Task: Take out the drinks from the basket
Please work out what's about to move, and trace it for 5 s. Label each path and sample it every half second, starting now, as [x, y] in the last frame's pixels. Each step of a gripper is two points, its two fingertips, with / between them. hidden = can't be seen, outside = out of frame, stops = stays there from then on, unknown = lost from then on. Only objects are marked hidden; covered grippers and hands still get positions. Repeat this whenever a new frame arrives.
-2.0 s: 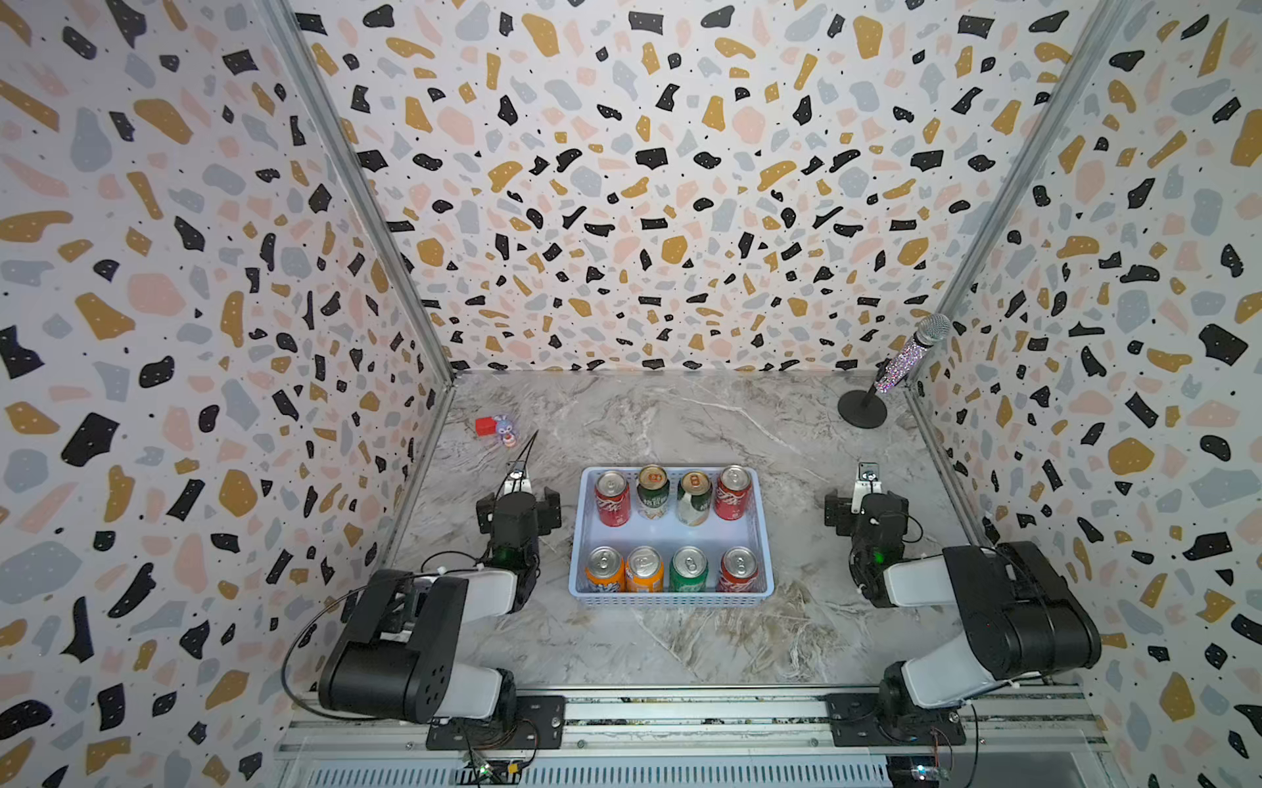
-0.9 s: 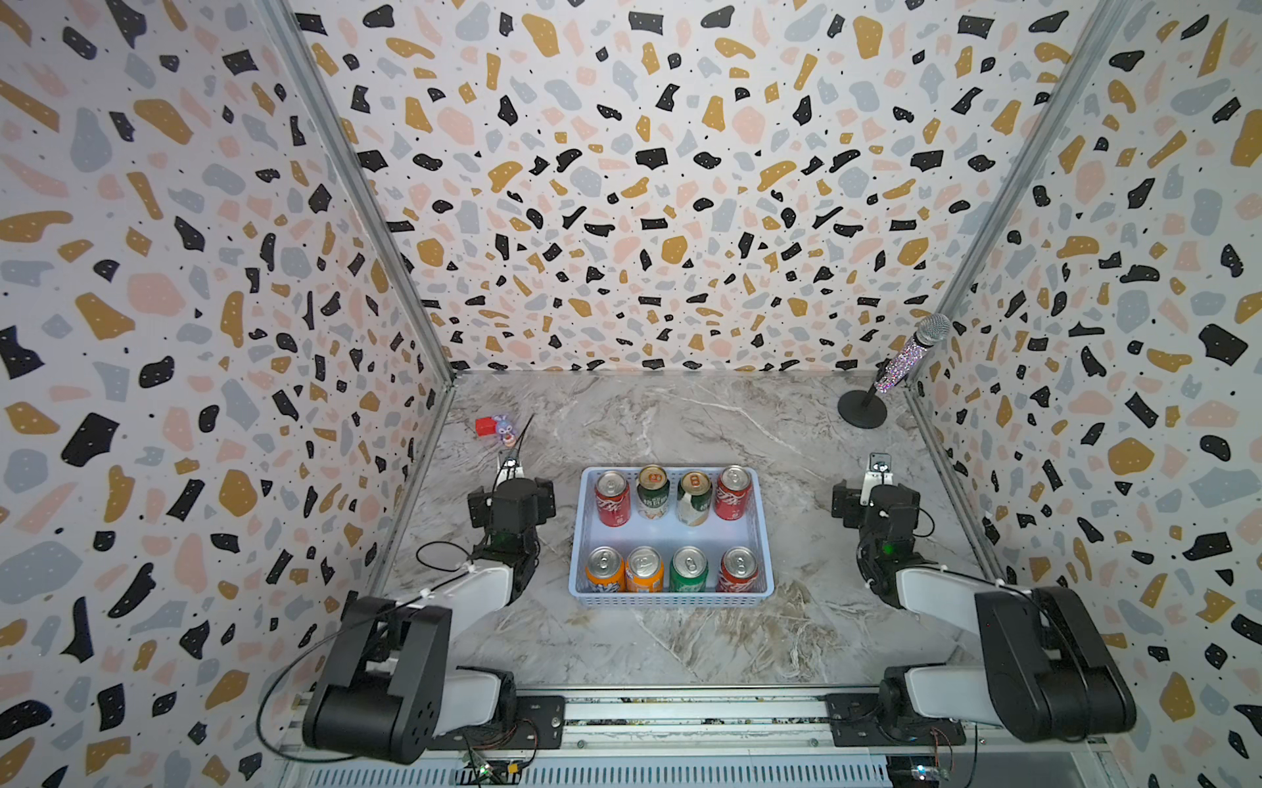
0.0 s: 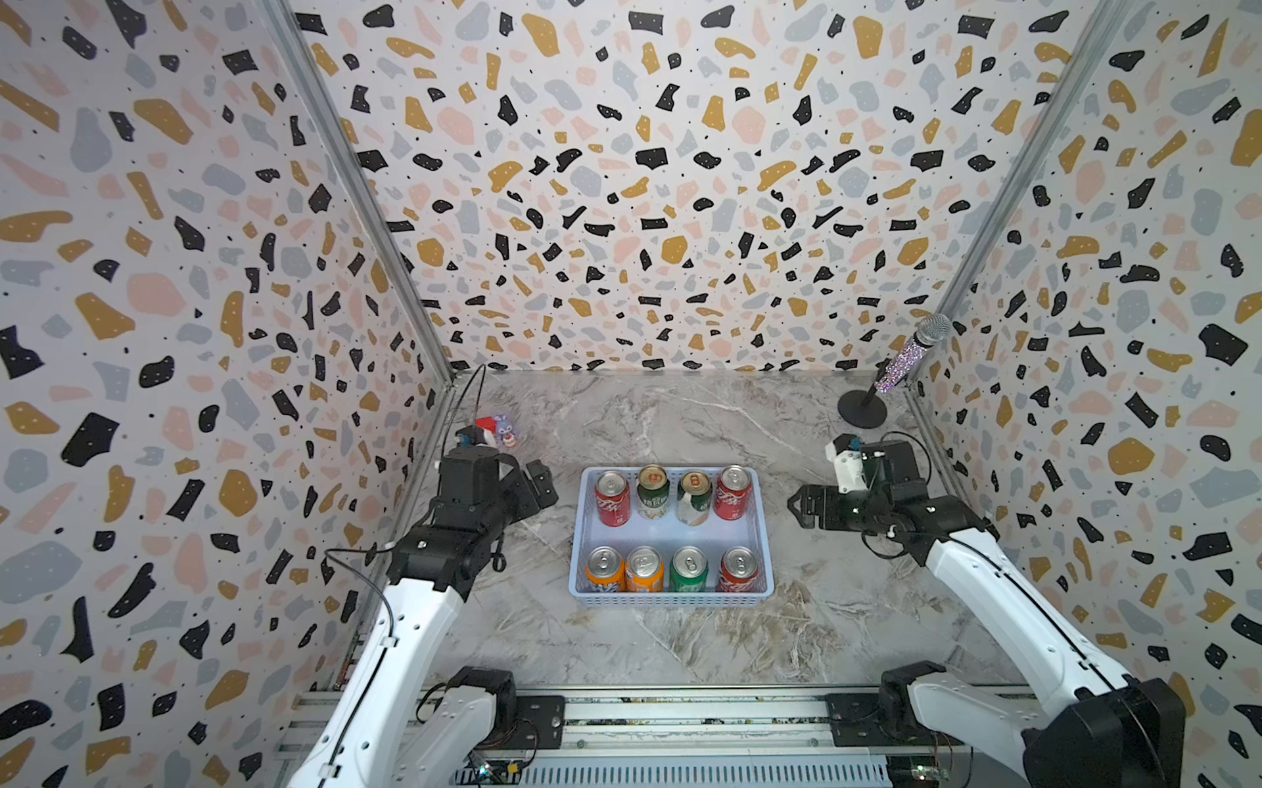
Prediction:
red soda can: [738, 571] [738, 571] [738, 571] [738, 571] [738, 571] [738, 571] [746, 563] [760, 543] [789, 545] [796, 570] [793, 584]
left gripper: [536, 469]/[552, 496] [556, 491]/[568, 522] [564, 506]/[576, 538] stops
right gripper: [793, 518]/[797, 491] [769, 550]/[767, 522] [738, 569]/[738, 540] [727, 580]/[725, 551] [724, 585]/[720, 556] [727, 587]/[721, 559] [737, 579]/[730, 549] [751, 559]/[742, 529] [781, 559]/[771, 530] [788, 582]/[779, 552] [783, 594]/[779, 565]

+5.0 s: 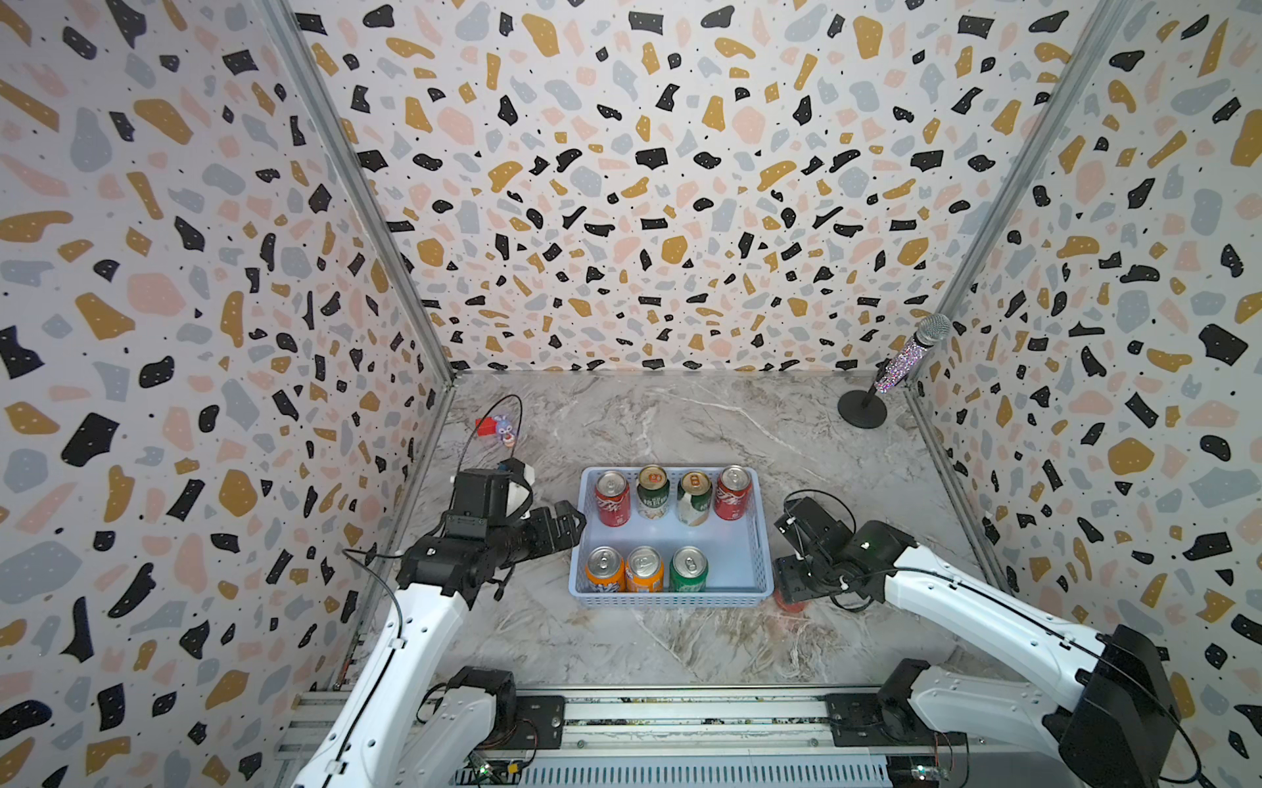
right gripper: [783, 595]/[779, 565] [781, 595]/[777, 565] [779, 593]/[775, 561] [777, 587]/[773, 552] [781, 571]/[775, 538] [757, 540]/[749, 508] [736, 503]/[728, 475] [725, 497]/[717, 469] stops

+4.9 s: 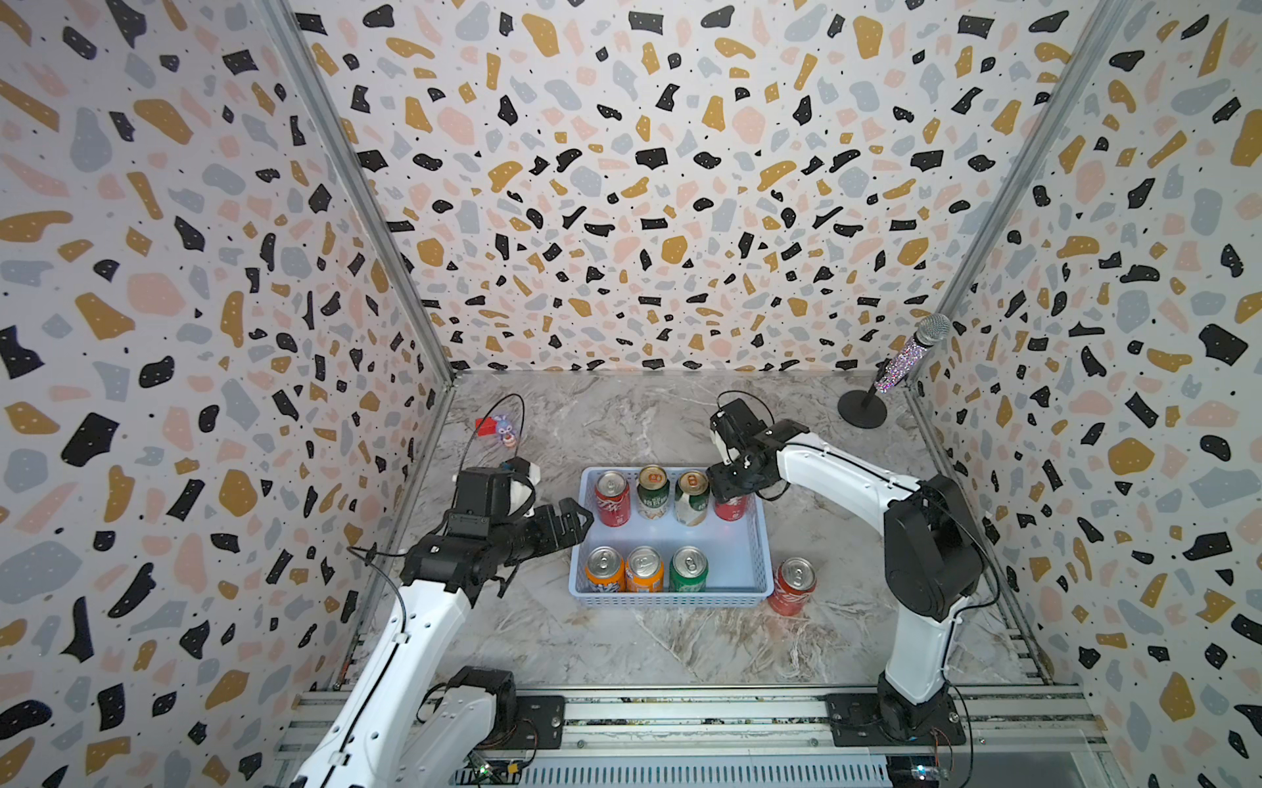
red soda can: [732, 492] [746, 480] [763, 474] [783, 486] [790, 501] [786, 508] [785, 512] [785, 512] [785, 512] [785, 512] hidden
left gripper: [578, 502]/[588, 534] [599, 494]/[606, 524] [625, 489]/[630, 519] [650, 493]/[653, 524] [658, 498]/[660, 532] [658, 502]/[660, 536] [654, 505]/[656, 538] [650, 506]/[650, 540] [635, 512]/[633, 550] [617, 514]/[615, 554] [603, 512]/[605, 552]
right gripper: [720, 500]/[714, 473] [737, 492]/[730, 463] [755, 489]/[747, 459] [774, 499]/[766, 470] [780, 510]/[772, 481] [775, 515]/[767, 485] [772, 518]/[764, 489] [771, 518]/[763, 489] [769, 512]/[763, 481] [757, 512]/[753, 483] [726, 559]/[720, 528]

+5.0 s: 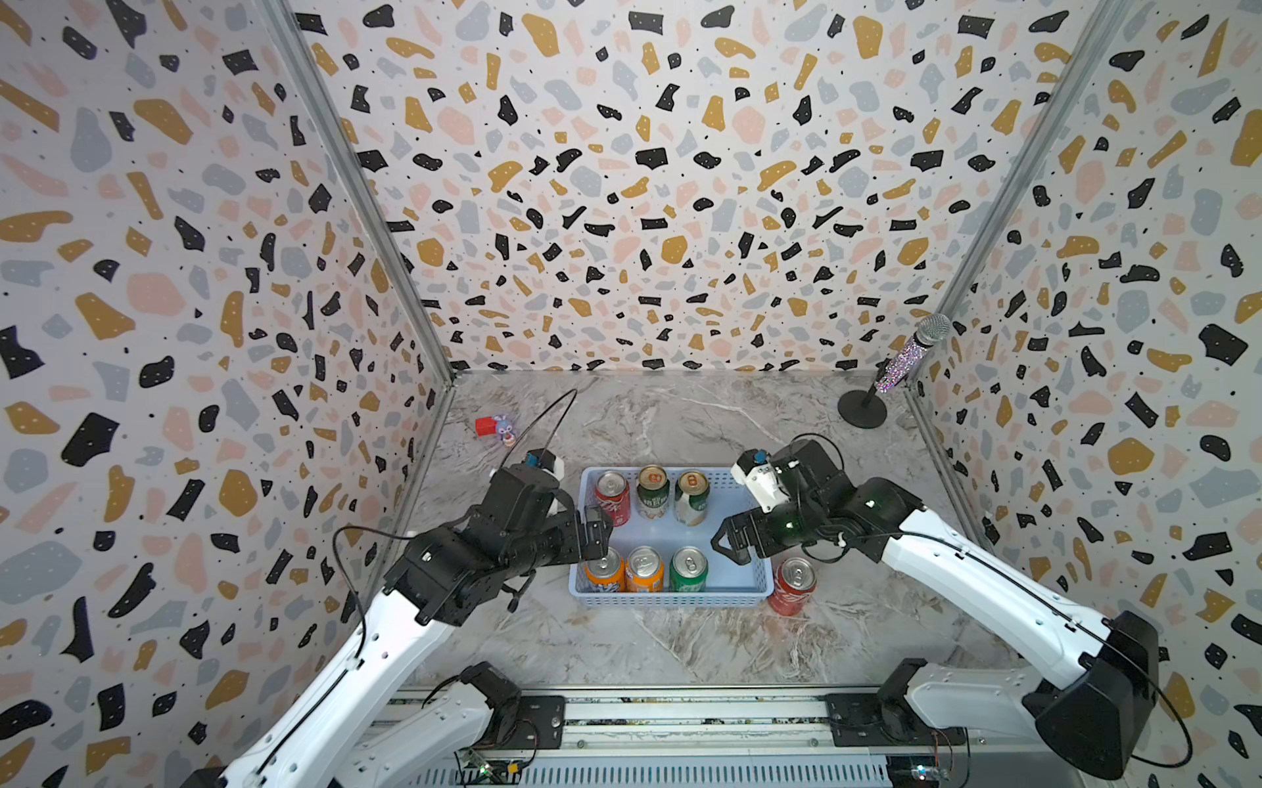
green soda can: [686, 571] [686, 571] [686, 571] [686, 571] [690, 571] [705, 569] [724, 563] [732, 585] [739, 607] [749, 624] [757, 634]
left gripper: [603, 512]/[605, 552] [592, 519]/[594, 560] [590, 526]/[592, 565] [588, 526]/[590, 565] [588, 524]/[590, 564] [601, 522]/[603, 561] [626, 524]/[626, 562] [635, 525]/[634, 563] [644, 526]/[642, 565] [644, 526]/[642, 565] [633, 528]/[631, 565]
right gripper: [726, 559]/[720, 528] [689, 568]/[682, 535] [670, 575]/[663, 542] [672, 585]/[665, 554] [681, 589]/[673, 557] [699, 587]/[690, 555] [719, 581]/[710, 549] [731, 607]/[720, 576] [744, 634]/[729, 602] [756, 655]/[738, 623] [762, 666]/[744, 632]

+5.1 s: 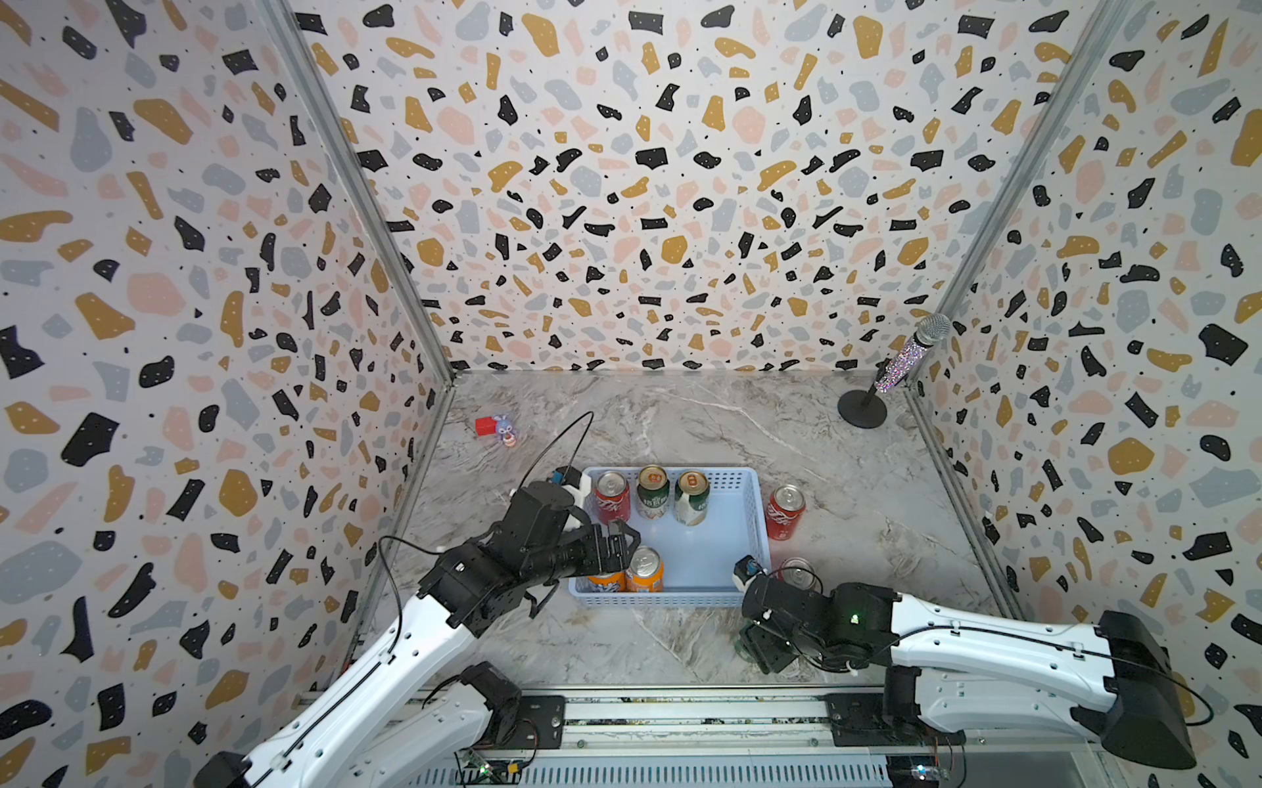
left gripper: [631, 528]/[629, 565] [629, 528]/[627, 565] [625, 532]/[623, 570] [617, 540]/[613, 581] [605, 545]/[604, 586] [596, 534]/[600, 576] [595, 516]/[600, 556] stops
right gripper: [763, 668]/[745, 634] [762, 669]/[742, 636] [754, 651]/[736, 617] [741, 610]/[728, 575] [731, 571]/[722, 536] [721, 545]/[713, 511] [703, 529]/[697, 497] [686, 508]/[678, 479] stops

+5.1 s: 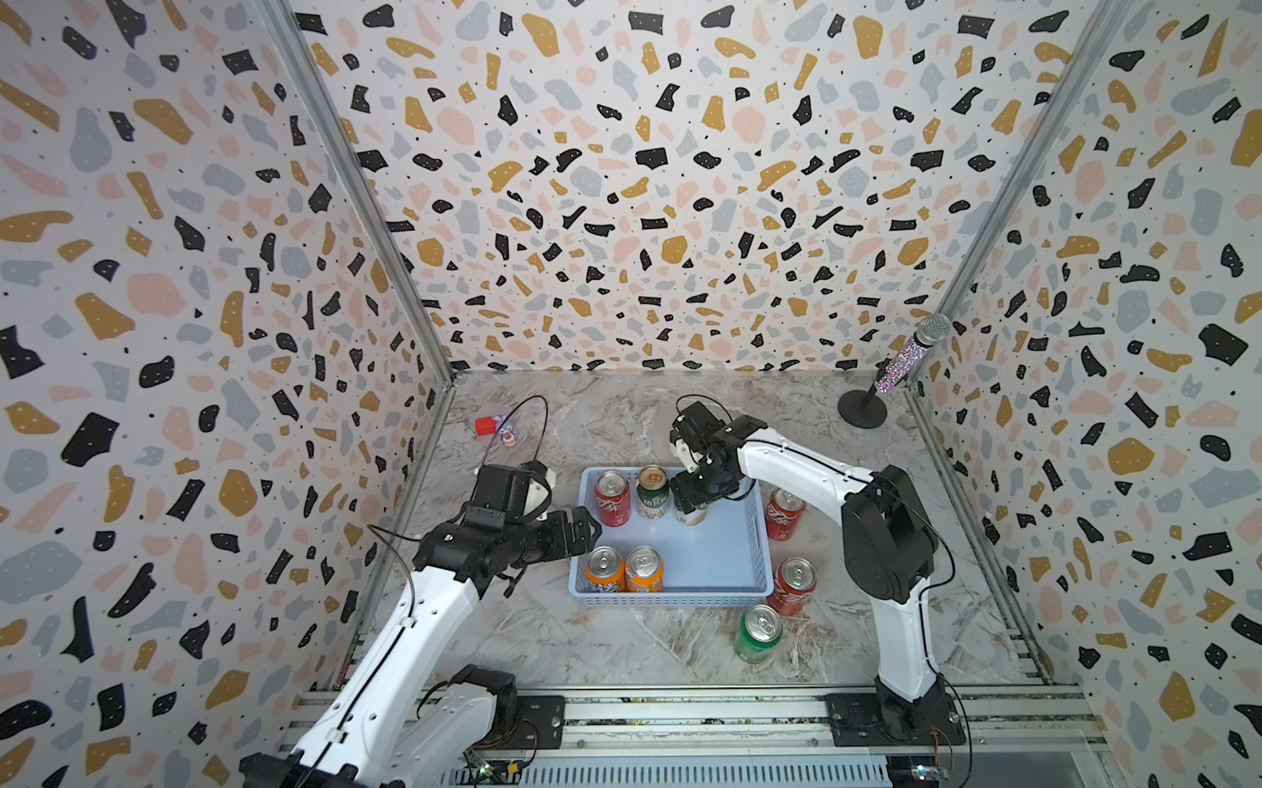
green and white can with gold top: [692, 496] [704, 491] [712, 478] [718, 470] [724, 453] [727, 440] [724, 443] [724, 452] stops
left gripper: [590, 510]/[596, 548] [599, 502]/[605, 537] [623, 481]/[629, 513] [650, 453]/[658, 483] [665, 424]/[682, 451] [661, 412]/[681, 437] [633, 407]/[653, 431] [607, 425]/[628, 447] [604, 439]/[621, 465] [600, 457]/[613, 485] [593, 485]/[602, 517]
right gripper: [678, 512]/[672, 483] [693, 507]/[687, 477] [706, 494]/[698, 465] [714, 487]/[706, 457] [718, 467]/[710, 437] [719, 451]/[711, 421] [713, 451]/[707, 422] [712, 459]/[706, 429] [711, 457]/[706, 426] [716, 462]/[712, 431] [744, 499]/[740, 469]

